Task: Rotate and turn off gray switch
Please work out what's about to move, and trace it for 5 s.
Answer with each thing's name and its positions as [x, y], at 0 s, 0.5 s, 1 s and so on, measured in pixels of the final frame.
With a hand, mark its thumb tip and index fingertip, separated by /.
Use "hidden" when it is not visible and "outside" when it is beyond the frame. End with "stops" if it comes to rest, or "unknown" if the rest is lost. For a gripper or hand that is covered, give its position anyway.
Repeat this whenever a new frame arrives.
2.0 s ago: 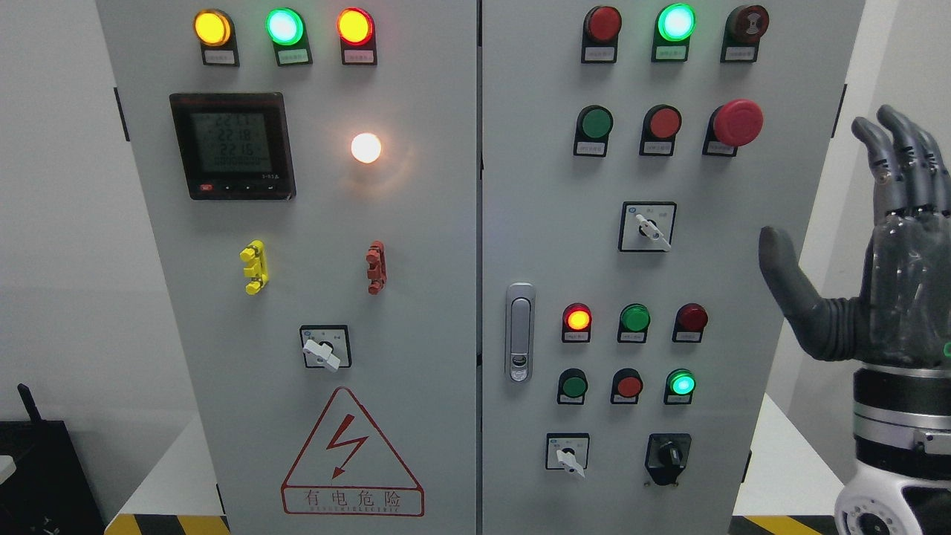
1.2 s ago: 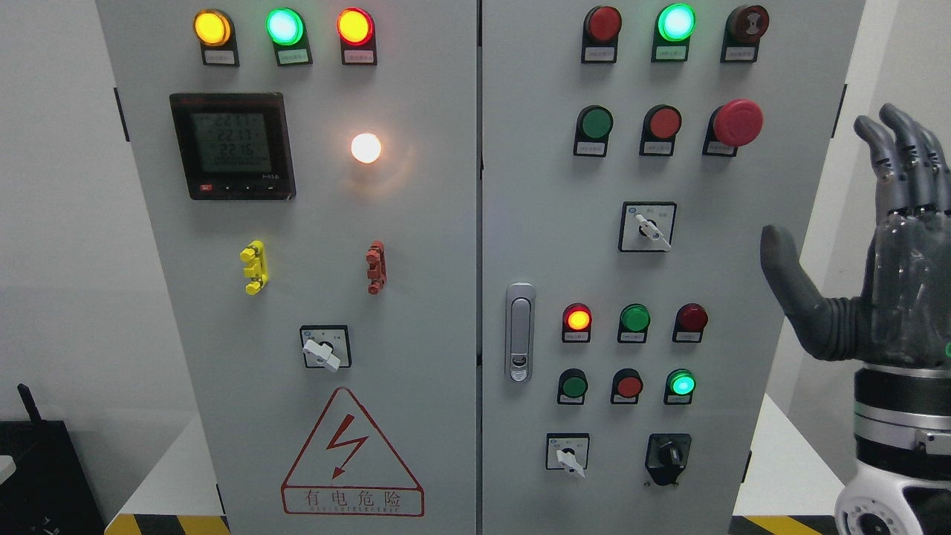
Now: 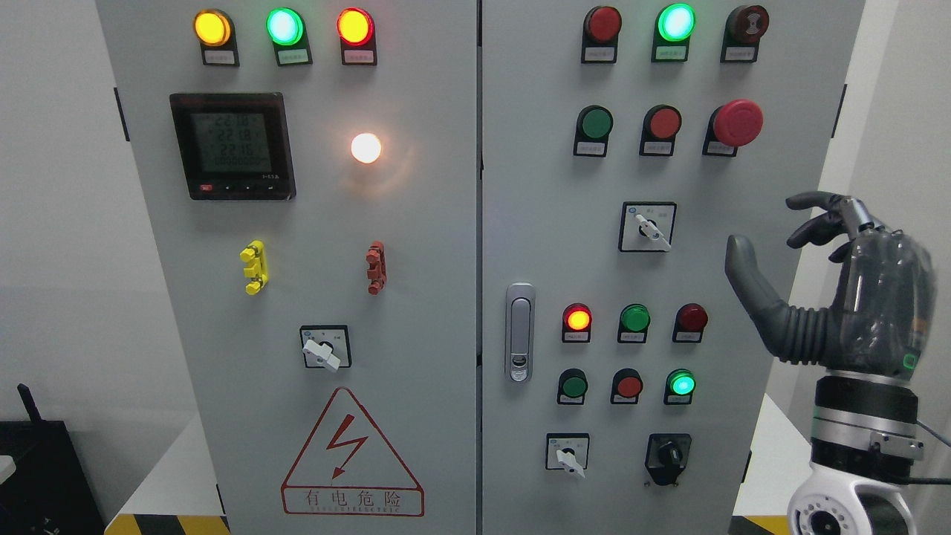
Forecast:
dark gray robot hand: [736, 236]/[788, 202] [701, 254]/[746, 235] [680, 255]/[724, 243] [668, 248]/[709, 243] [656, 244]/[696, 240] [645, 243]/[685, 238] [635, 241]/[675, 236] [630, 236]/[670, 235] stops

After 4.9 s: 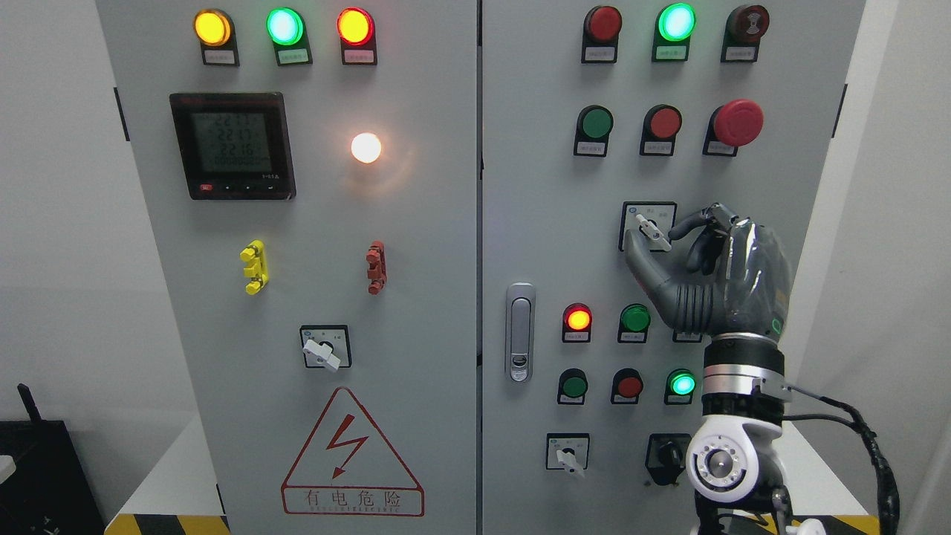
dark gray robot hand: [630, 230]/[669, 236] [630, 227]/[667, 236] [632, 225]/[667, 236] [634, 224]/[667, 238] [635, 222]/[667, 239] [634, 220]/[664, 239] [633, 218]/[660, 239] [631, 219]/[656, 245] [631, 219]/[655, 247] [637, 215]/[659, 245] [647, 214]/[668, 246]

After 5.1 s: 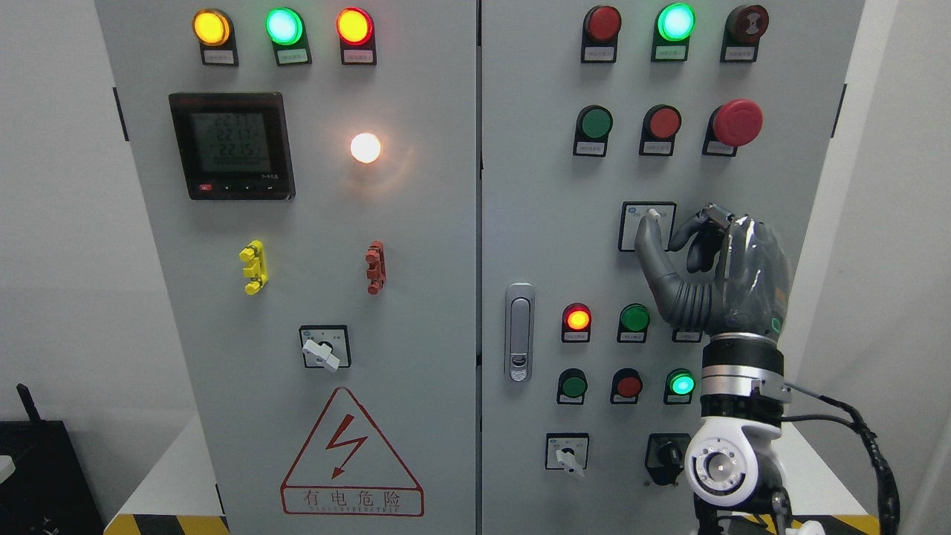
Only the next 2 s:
dark gray robot hand: [649, 214]/[670, 247] [658, 230]/[680, 252] [660, 277]/[681, 265] [656, 336]/[683, 285] [654, 381]/[698, 278]

